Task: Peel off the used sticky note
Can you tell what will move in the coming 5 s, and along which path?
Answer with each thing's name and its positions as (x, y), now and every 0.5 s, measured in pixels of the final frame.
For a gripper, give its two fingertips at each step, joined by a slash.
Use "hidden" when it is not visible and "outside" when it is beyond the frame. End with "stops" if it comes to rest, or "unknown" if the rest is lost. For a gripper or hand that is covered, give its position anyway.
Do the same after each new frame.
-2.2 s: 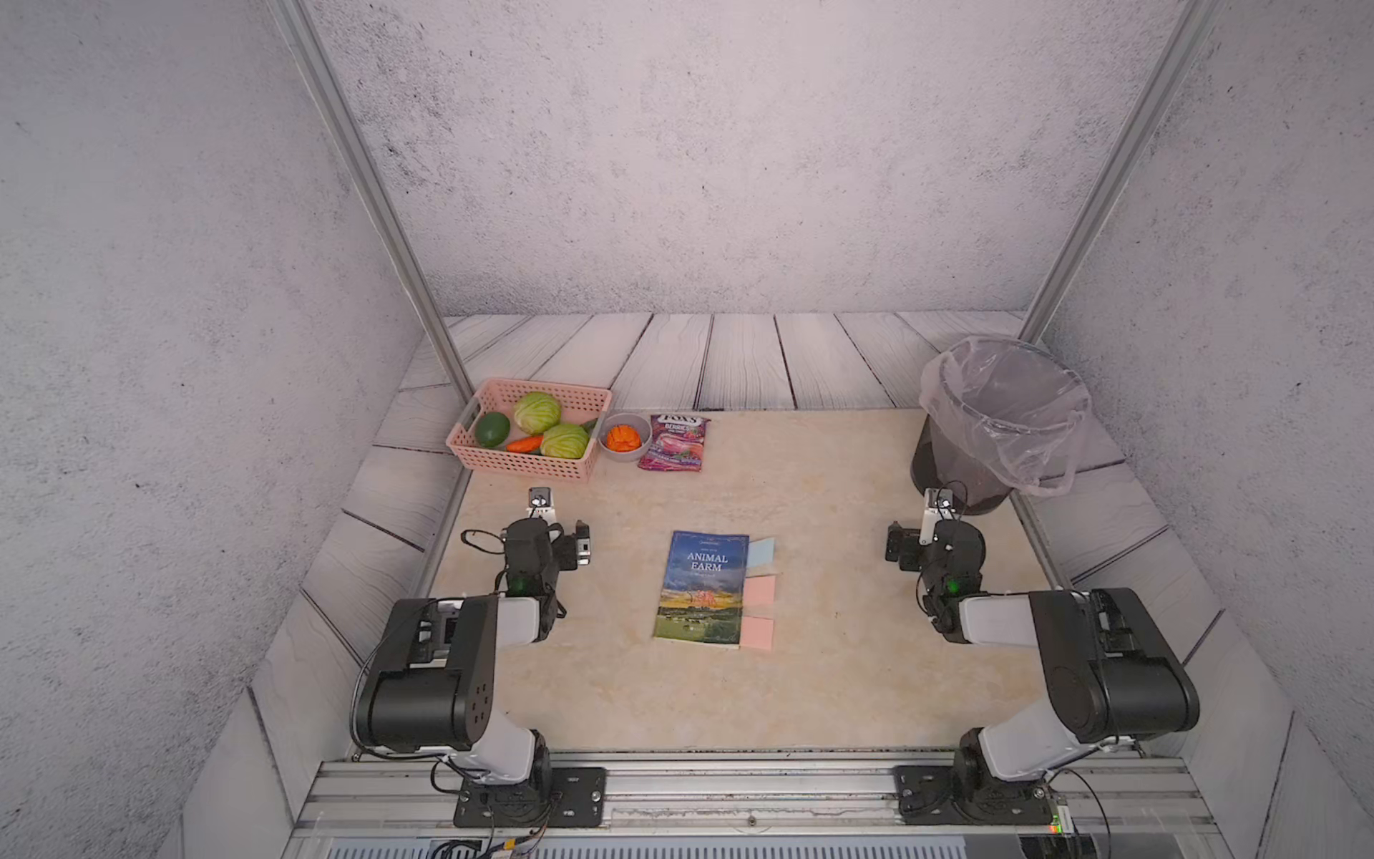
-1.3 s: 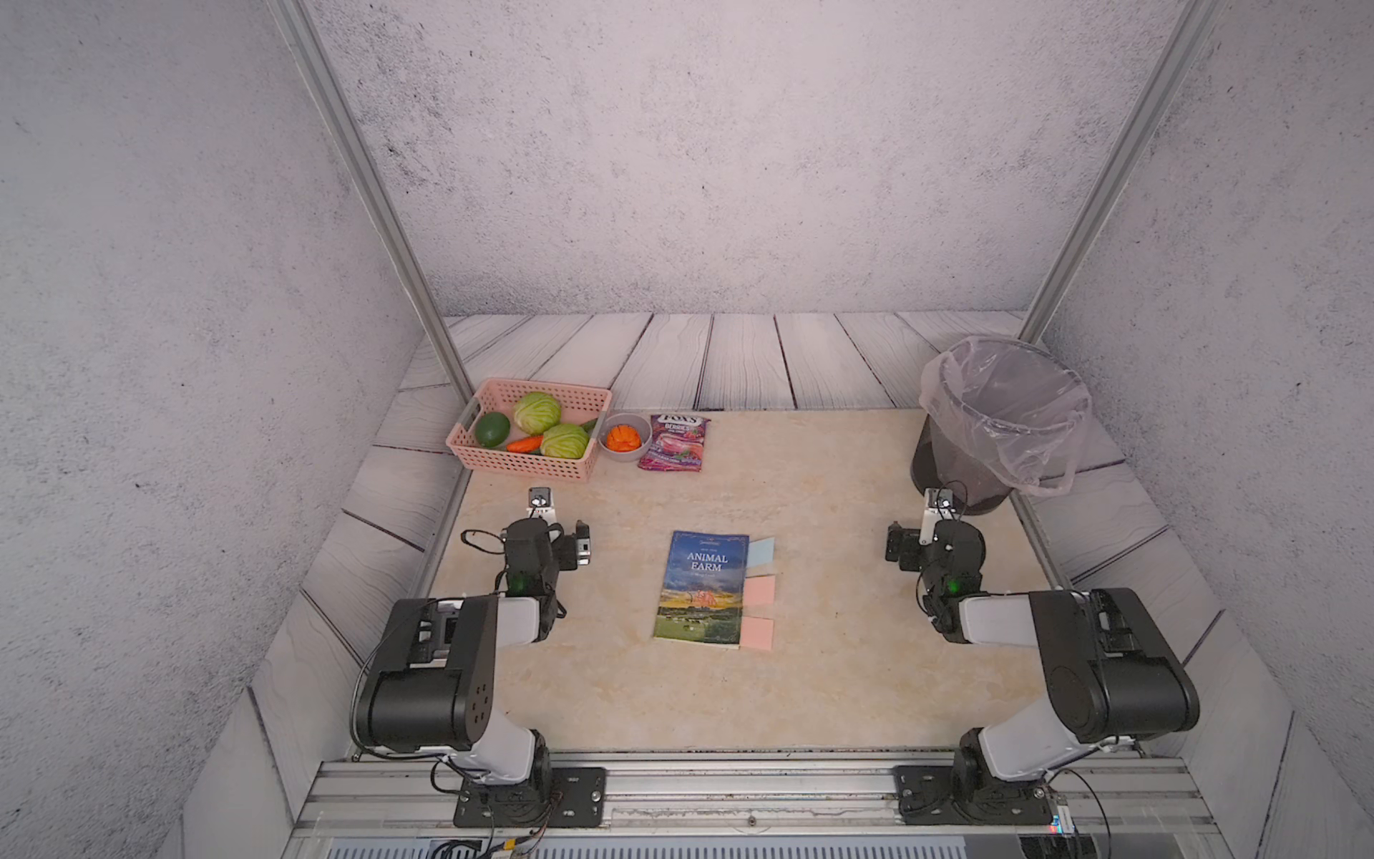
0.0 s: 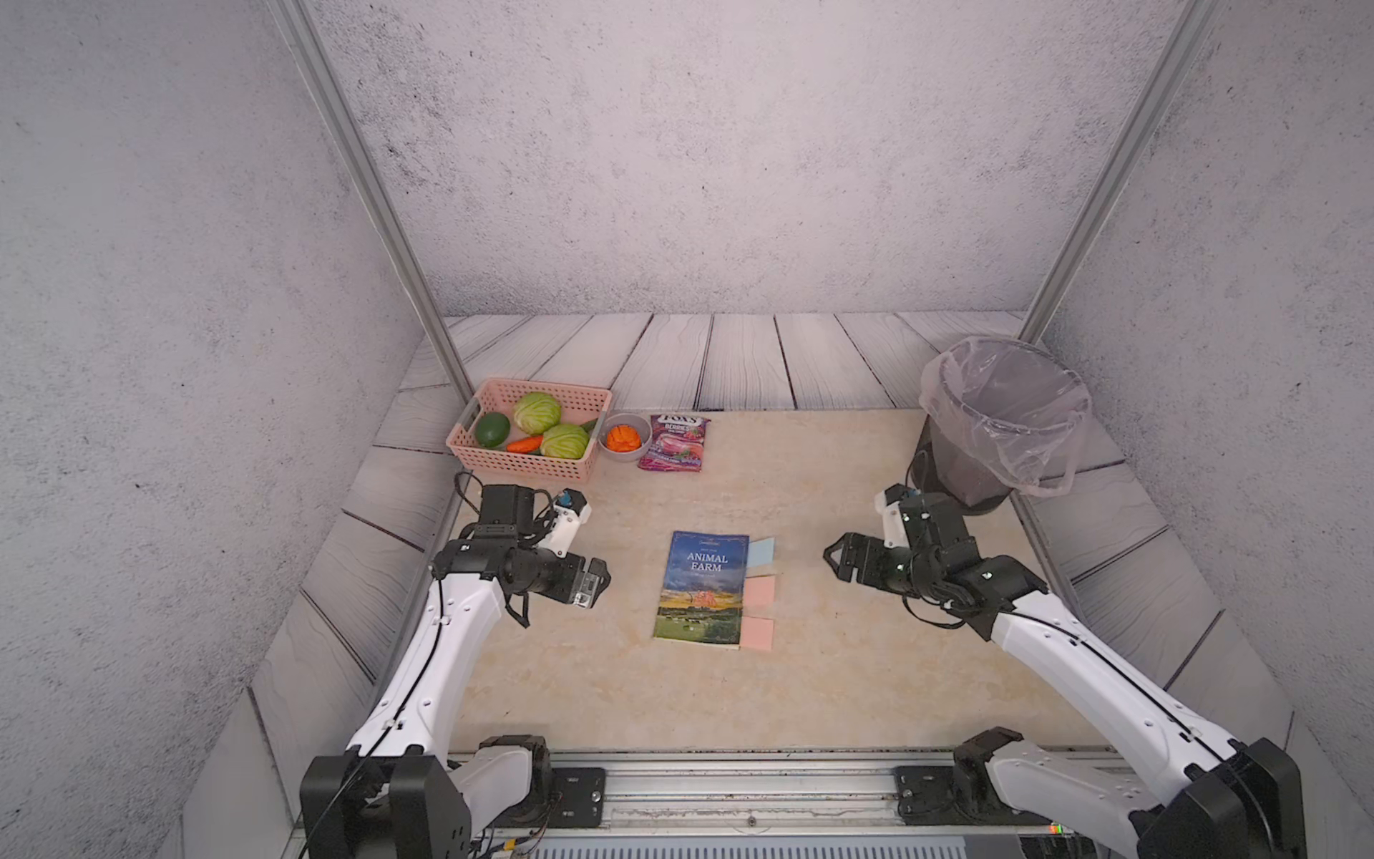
robot's left gripper: (557, 564)/(607, 581) (603, 578)/(612, 584) (586, 566)/(622, 588) (582, 571)/(622, 597) stops
robot's right gripper: (828, 553)/(871, 565) (774, 622)/(798, 620) (733, 625)/(758, 625) (722, 557)/(750, 560) (724, 552)/(750, 557) (723, 546)/(749, 552) (725, 549)/(751, 554) (722, 552)/(747, 557) (715, 550)/(739, 557) (709, 549)/(731, 558) (701, 552)/(722, 563)

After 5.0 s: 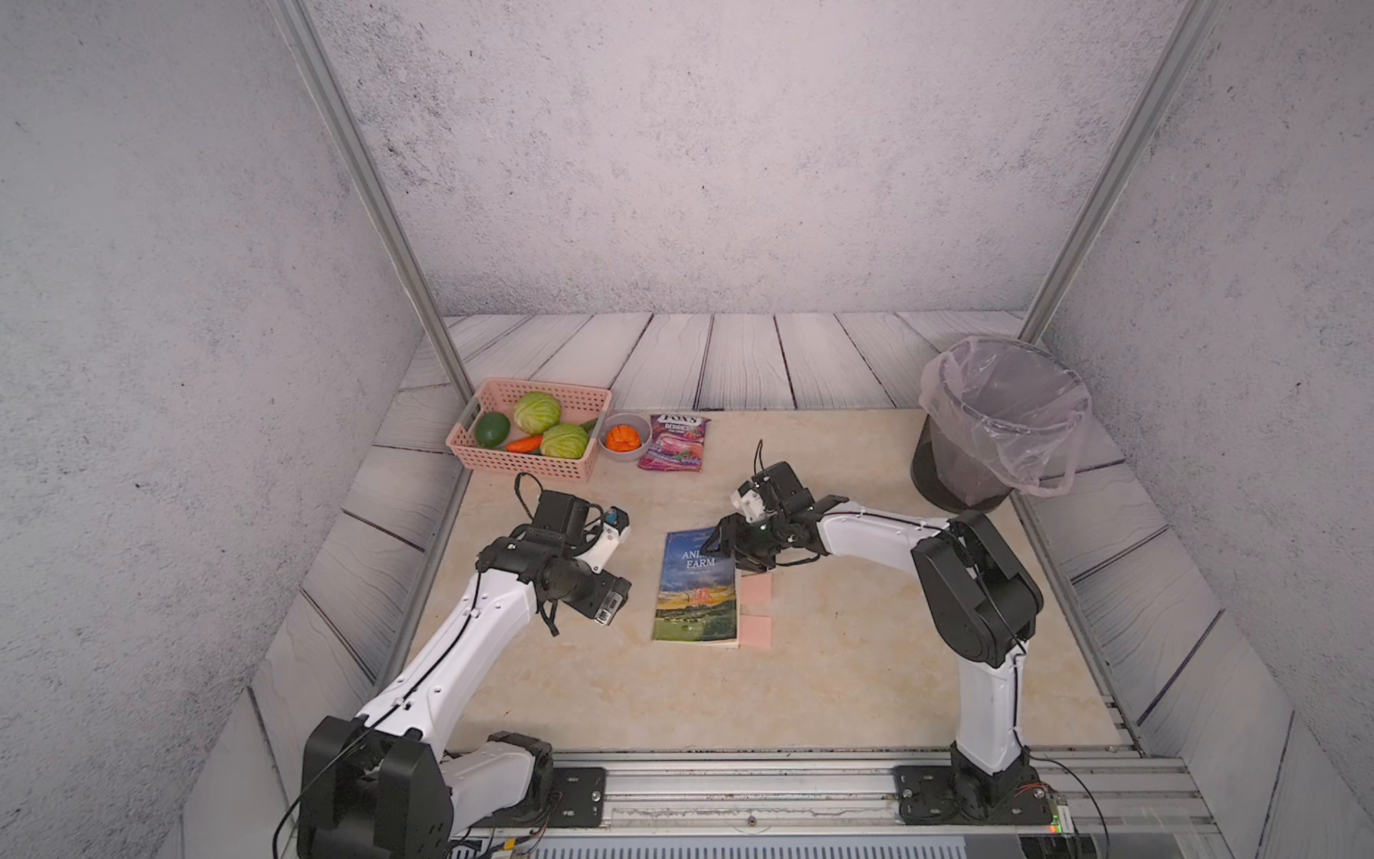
Animal Farm paperback book: (696, 586) (696, 584) (696, 584) (697, 584) (698, 584) (698, 584) (696, 584) (685, 582) (650, 571) (643, 571) (637, 571)
blue sticky note: hidden hidden hidden (756, 550) (755, 550) (754, 550) (753, 550) (751, 550) (706, 540) stops
robot's left gripper: (584, 577)/(623, 601) (590, 565)/(630, 588) (611, 562)/(651, 583) (632, 554)/(672, 573) (639, 563)/(679, 575) (642, 567)/(678, 576) (647, 569)/(678, 576) (654, 569)/(655, 569) (617, 563)/(619, 563) stops
robot's right gripper: (701, 552)/(722, 563) (687, 550)/(709, 563) (670, 539)/(692, 556) (662, 535)/(683, 553) (658, 536)/(679, 554) (657, 536)/(678, 554) (653, 534)/(674, 552) (655, 537)/(678, 554) (705, 533)/(727, 546) (719, 571)/(738, 579) (661, 576)/(673, 578)

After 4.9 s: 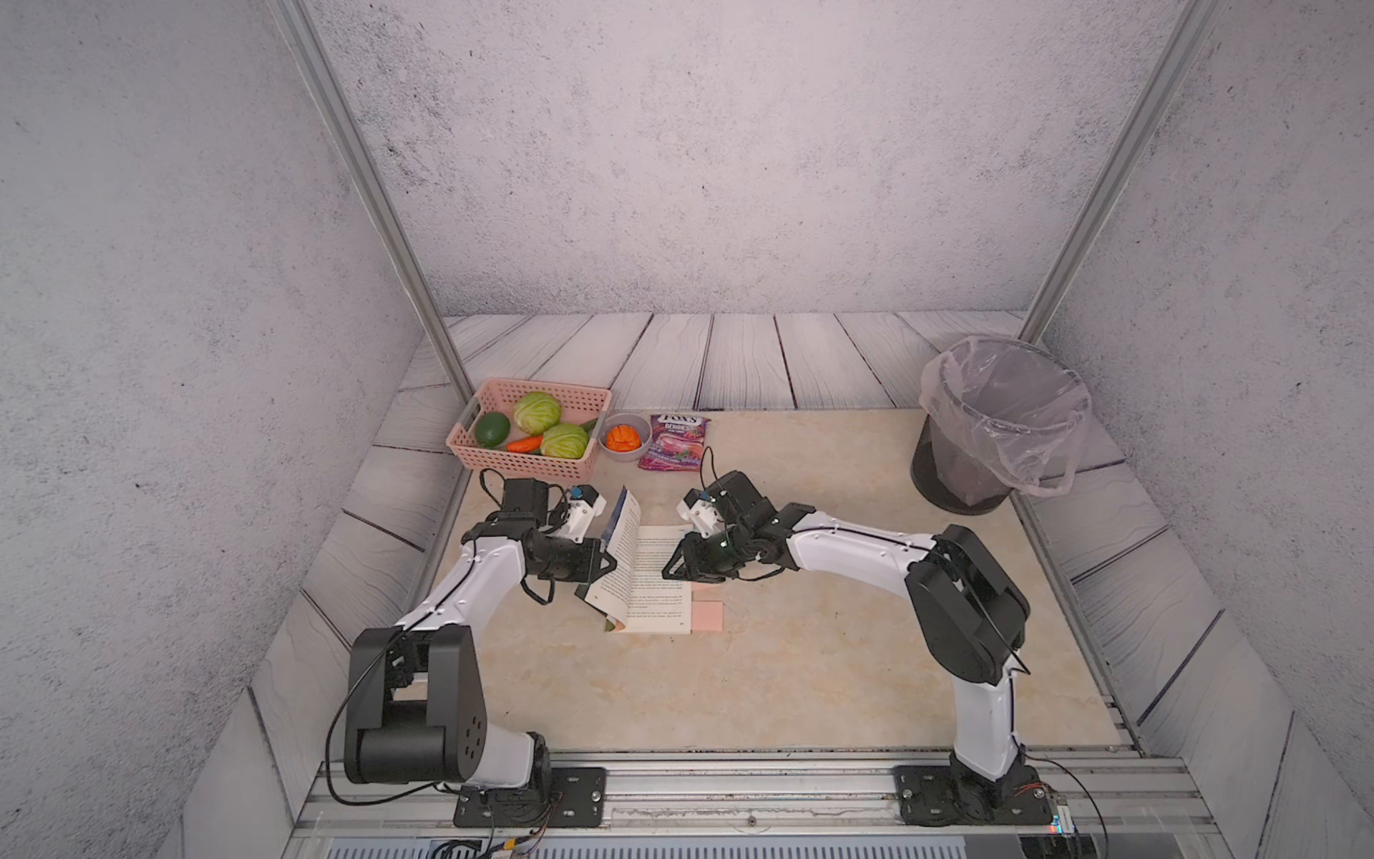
robot's left gripper: (612, 564)/(614, 564) (589, 564)/(591, 564) (567, 580)/(572, 581) (561, 582)/(573, 583) (558, 580)/(572, 581) (530, 565)/(578, 571) (568, 558)/(570, 558) (580, 574)/(581, 574) stops
robot's right gripper: (665, 574)/(677, 575) (663, 590)/(675, 591) (650, 584)/(663, 585) (626, 578)/(638, 580) (601, 567)/(612, 571) (596, 568)/(606, 572) (595, 567)/(606, 571) (597, 568)/(609, 572) (660, 544)/(676, 546) (714, 556)/(733, 558) (706, 545)/(724, 547)

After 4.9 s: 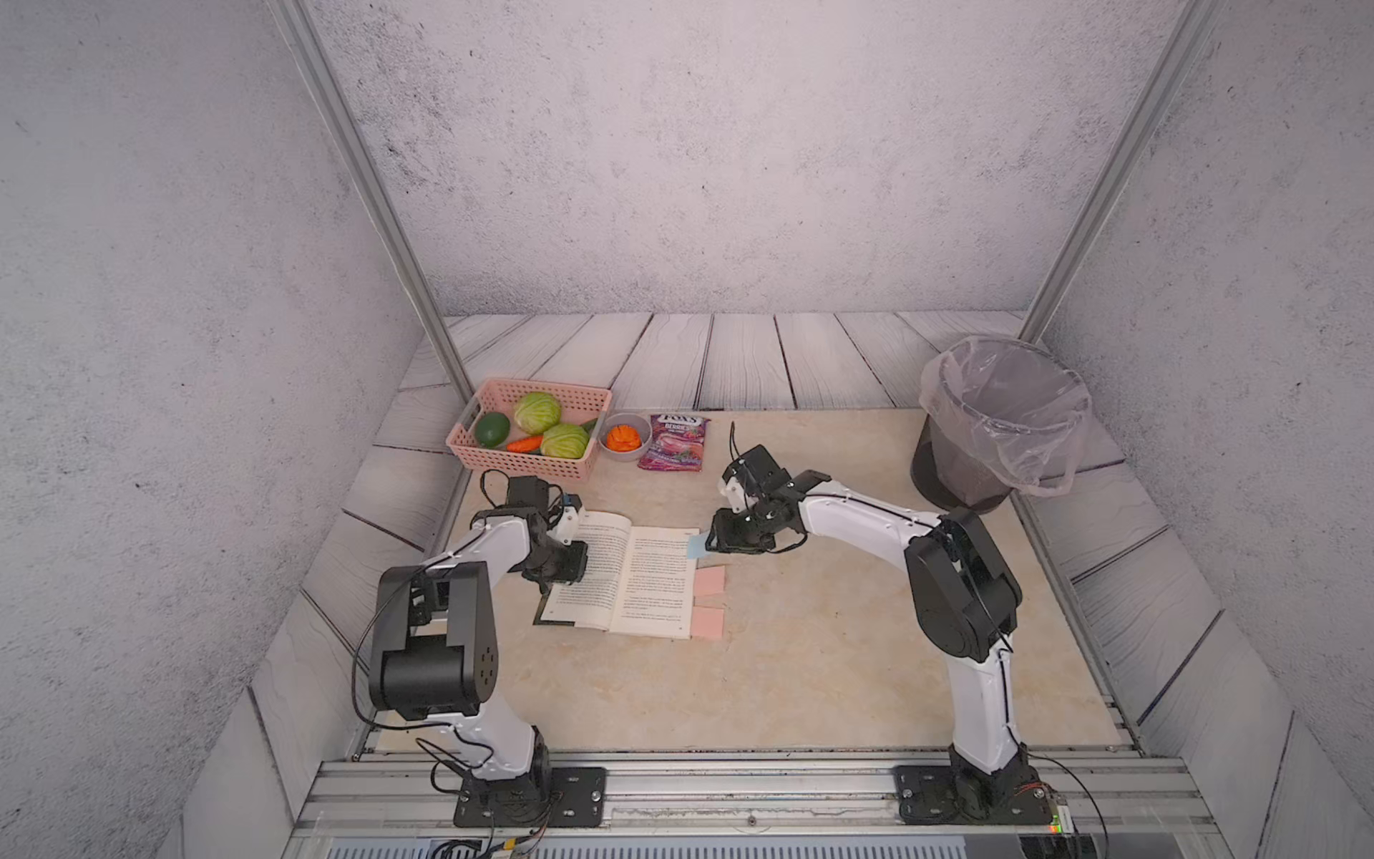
blue sticky note: (704, 543) (705, 543) (711, 542) (726, 524) (790, 458) (911, 384) (1007, 369) hidden hidden hidden hidden
robot's right gripper: (707, 547)/(726, 548) (715, 545)/(715, 545) (723, 548)/(723, 548) (723, 541)/(723, 541) (761, 489)/(761, 489) (930, 386)/(930, 386) (1013, 376)/(1013, 376) (1005, 358)/(1029, 386) (941, 348)/(972, 375) (745, 509)/(777, 516) (677, 567)/(709, 572)

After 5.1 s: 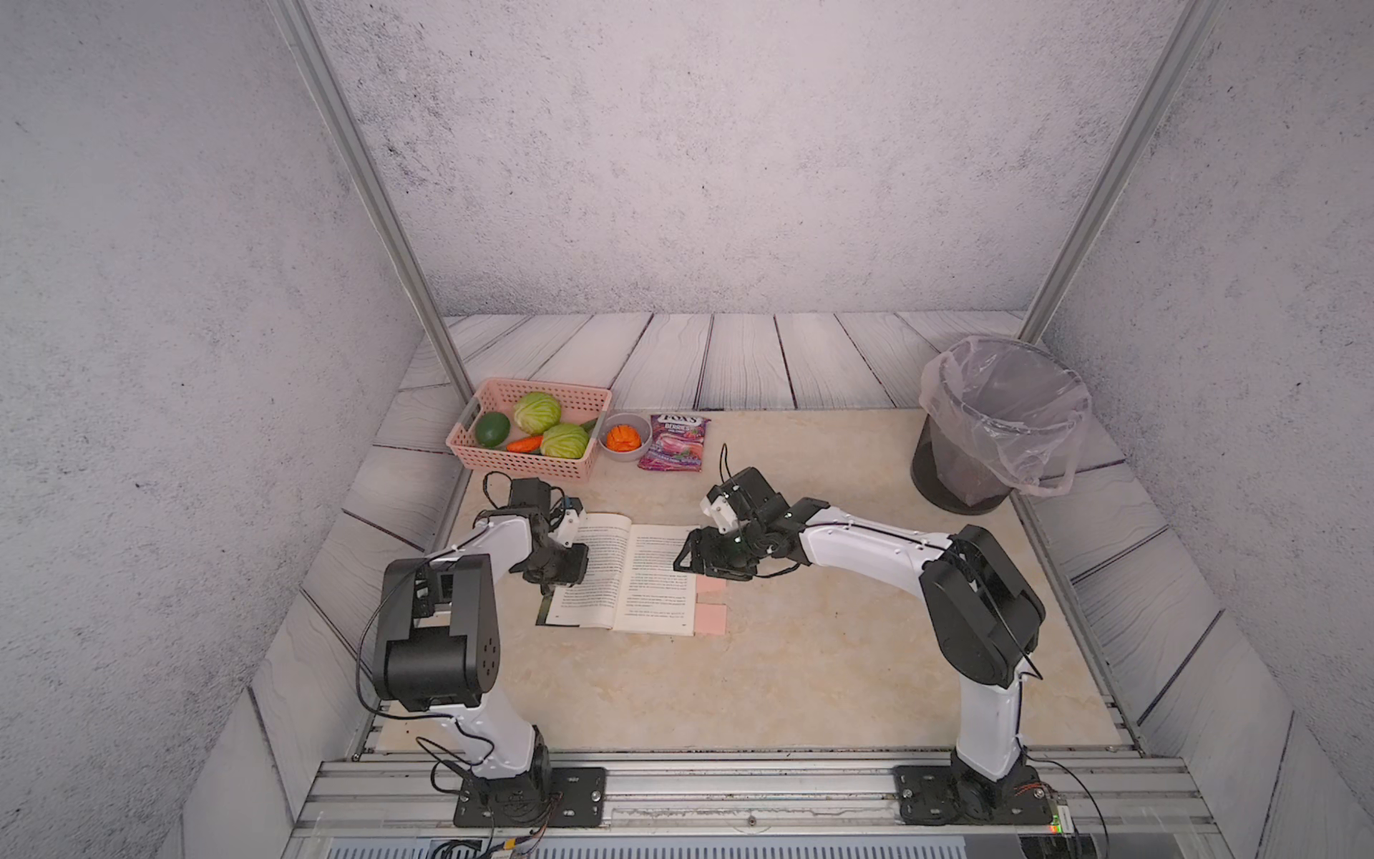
robot's right gripper: (675, 566)/(706, 572) (673, 574)/(703, 581) (670, 576)/(700, 583) (666, 573)/(696, 580) (667, 576)/(697, 583) (663, 570)/(692, 578) (659, 572)/(688, 580) (640, 570)/(668, 578) (613, 562)/(641, 569) (592, 558)/(620, 565) (580, 556)/(605, 564)

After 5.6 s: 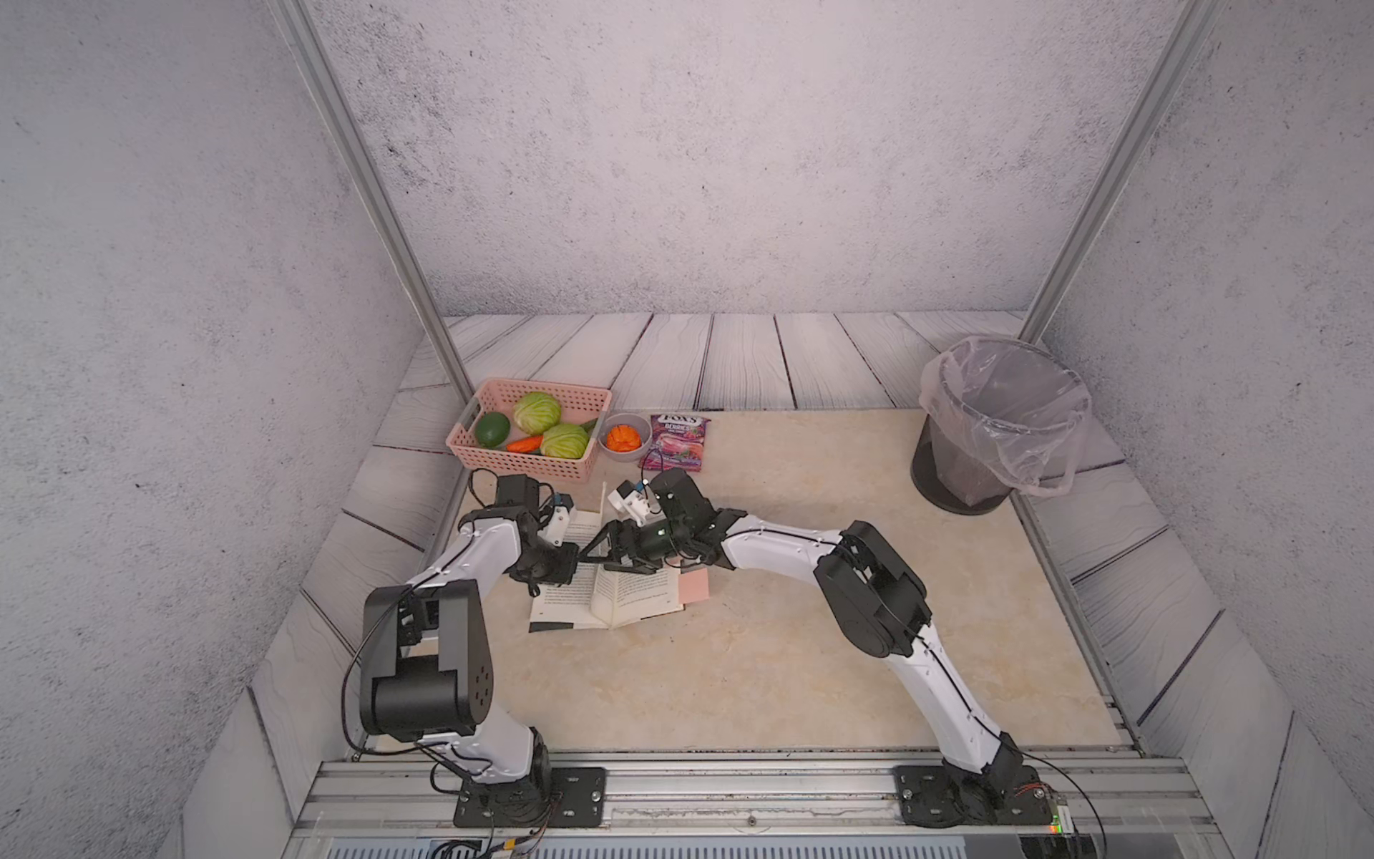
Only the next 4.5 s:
robot's left gripper: (568, 575)/(570, 575) (555, 561)/(556, 561) (579, 557)/(581, 558) (600, 580)/(607, 587) (581, 577)/(595, 588) (575, 580)/(591, 591) (576, 586)/(578, 587) (573, 586)/(575, 587) (562, 586)/(564, 587) (547, 581)/(549, 582)

